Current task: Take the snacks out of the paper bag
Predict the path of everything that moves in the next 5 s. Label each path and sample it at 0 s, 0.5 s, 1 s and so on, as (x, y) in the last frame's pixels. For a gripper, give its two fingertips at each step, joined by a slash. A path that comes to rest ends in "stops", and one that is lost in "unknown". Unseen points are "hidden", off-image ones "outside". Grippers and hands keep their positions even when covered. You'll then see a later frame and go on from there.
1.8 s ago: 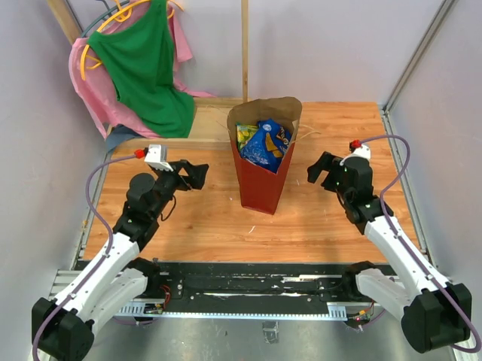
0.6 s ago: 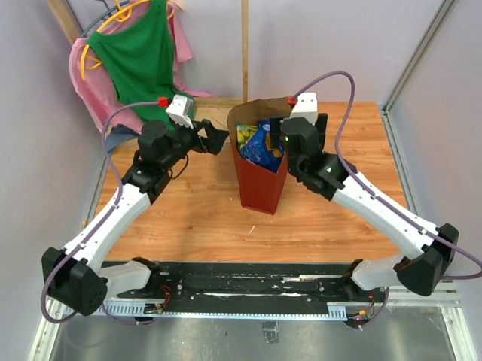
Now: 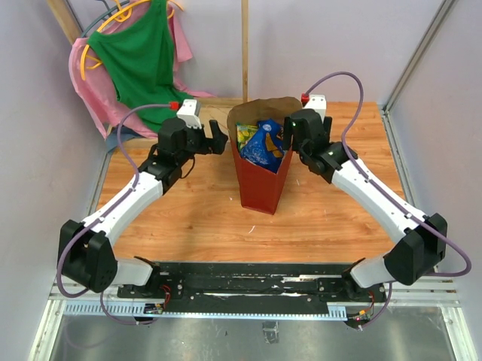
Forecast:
red paper bag: (264, 153) (264, 153) (267, 152) (276, 151) (279, 155) (278, 163) (277, 164) (277, 164) (278, 162) stops
blue Doritos bag: (265, 147) (265, 147) (269, 145) (274, 143) (273, 146) (268, 154) (267, 156) (262, 157) (235, 150) (171, 149) (147, 161)
yellow-green snack packet: (248, 138) (248, 138) (250, 139) (249, 148) (249, 158) (244, 168) (244, 171) (243, 169) (250, 166) (250, 163) (250, 161)
robot's left gripper: (203, 134)/(227, 136) (216, 124)/(236, 127) (226, 125)/(246, 128) (223, 110)/(245, 118) (253, 131)/(277, 140) (240, 147)/(265, 150) (242, 155)/(263, 158) (254, 152)/(254, 152) (230, 126)/(230, 126) (149, 118)/(149, 118) (109, 131)/(109, 131)
robot's right gripper: (291, 137)/(315, 138) (296, 142)/(302, 142) (300, 137)/(300, 137) (305, 116)/(305, 116) (293, 122)/(293, 122) (286, 129)/(286, 129) (284, 125)/(285, 124) (272, 128)/(295, 114) (272, 124)/(297, 110) (269, 124)/(293, 111) (266, 126)/(290, 112)

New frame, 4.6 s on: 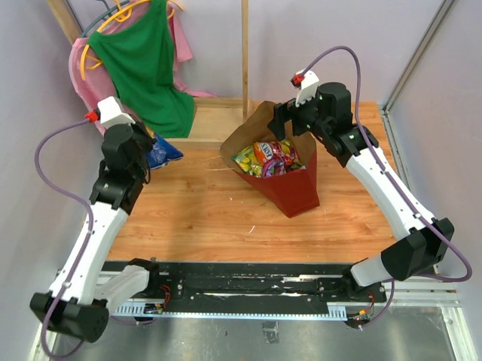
blue Doritos bag: (152, 149) (145, 165) (139, 180) (131, 189) (122, 191) (120, 190) (121, 189) (124, 186) (127, 182) (132, 178) (138, 175)
robot's left gripper: (141, 122)/(141, 122) (104, 129)/(104, 129) (120, 152)/(140, 137) (159, 153)/(167, 146) (141, 185)/(159, 167) (137, 199)/(156, 180) (135, 201)/(154, 186) (161, 193)/(167, 189) (195, 183)/(195, 183) (182, 153)/(201, 142) (157, 170)/(173, 165)

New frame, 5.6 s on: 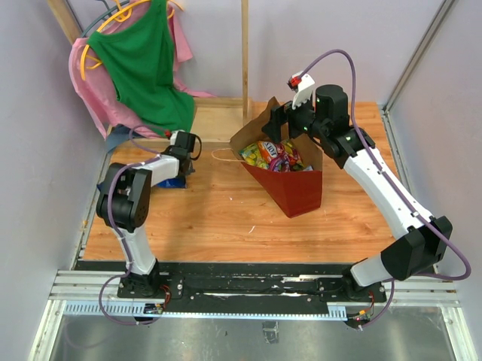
blue Doritos bag: (145, 174) (189, 183) (189, 181) (187, 180) (182, 180) (177, 180) (169, 178) (160, 174) (151, 171) stops
robot's left gripper: (183, 172)/(183, 172) (208, 179)/(232, 178) (173, 168)/(173, 167) (173, 183)/(173, 183) (145, 169)/(148, 167) (158, 162)/(180, 156) (156, 164)/(178, 158) (144, 168)/(166, 162) (137, 168)/(160, 163) (177, 126)/(203, 127) (182, 130)/(207, 131)

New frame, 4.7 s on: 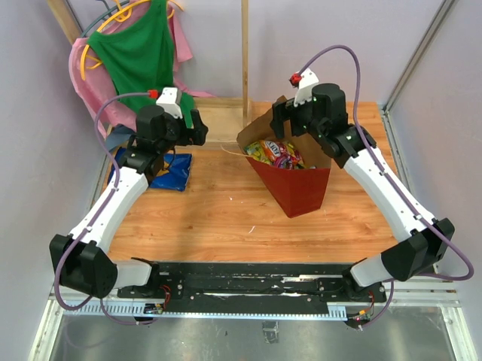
red paper bag: (288, 156) (289, 155) (290, 155) (291, 155) (291, 155) (307, 146) (319, 139) (304, 141) (290, 142) stops
purple candy packet: (285, 162) (286, 162) (286, 162) (286, 162) (286, 162) (308, 149) (324, 139) (303, 149) (282, 159) (276, 162) (276, 162)
yellow-green snack packet: (258, 153) (259, 152) (260, 152) (260, 152) (261, 153) (290, 154) (311, 154) (289, 153) (266, 152) (261, 152) (261, 152)
orange candy packet: (276, 151) (276, 151) (276, 150) (276, 150) (277, 150) (295, 140) (310, 132) hidden hidden hidden hidden
robot's left gripper: (181, 126)/(207, 127) (180, 131)/(206, 133) (178, 129)/(204, 132) (178, 130)/(203, 134) (178, 132)/(204, 135) (180, 134)/(206, 137) (190, 137)/(214, 140) (216, 152)/(235, 156) (245, 175)/(261, 176) (263, 171)/(279, 172) (264, 172)/(279, 171)
robot's right gripper: (270, 124)/(296, 113) (257, 130)/(283, 113) (321, 106)/(351, 103) (331, 113)/(350, 114) (333, 104)/(334, 104) (344, 75)/(345, 75) (289, 99)/(289, 99) (274, 117)/(274, 116) (276, 125)/(278, 124) (278, 127)/(301, 114) (291, 121)/(315, 108)

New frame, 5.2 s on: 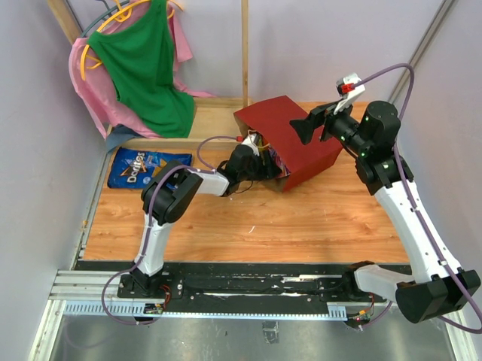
purple candy packet: (276, 162) (273, 162) (230, 158) (176, 162) (131, 190) (112, 215) (120, 236) stops
robot's left gripper: (268, 171)/(281, 170) (273, 172)/(273, 172) (248, 177)/(249, 177) (172, 174)/(173, 174) (125, 203)/(125, 203) (115, 222)/(116, 213) (121, 225)/(121, 208) (130, 217)/(130, 217) (114, 178)/(114, 178) (121, 220)/(121, 218) (123, 220)/(123, 218)
robot's right gripper: (291, 121)/(316, 108) (292, 122)/(317, 109) (293, 121)/(318, 109) (290, 119)/(313, 109) (285, 120)/(306, 110) (284, 120)/(305, 111) (283, 120)/(304, 110) (280, 119)/(300, 111) (280, 120)/(300, 111) (276, 122)/(295, 112) (274, 123)/(293, 114)

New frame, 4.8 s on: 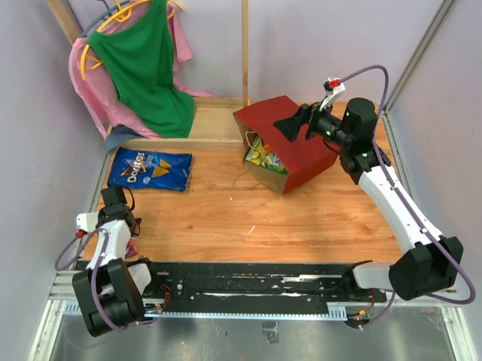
purple candy packet: (120, 237) (120, 232) (120, 231) (120, 230) (118, 223) (117, 218) stops
robot's left gripper: (123, 222)/(122, 219) (122, 213)/(122, 213) (119, 211)/(119, 210) (111, 223)/(110, 196) (121, 237)/(120, 212) (117, 222)/(120, 197) (123, 191)/(134, 170) (156, 169)/(173, 160) (204, 168)/(224, 166) (241, 164)/(260, 163) (252, 163)/(270, 160)
robot's right gripper: (274, 123)/(293, 114) (274, 124)/(293, 115) (272, 125)/(290, 117) (270, 126)/(288, 118) (269, 126)/(287, 118) (267, 125)/(285, 118) (251, 131)/(271, 119) (260, 122)/(283, 111) (256, 118)/(279, 112) (252, 117)/(275, 112) (259, 117)/(283, 110)

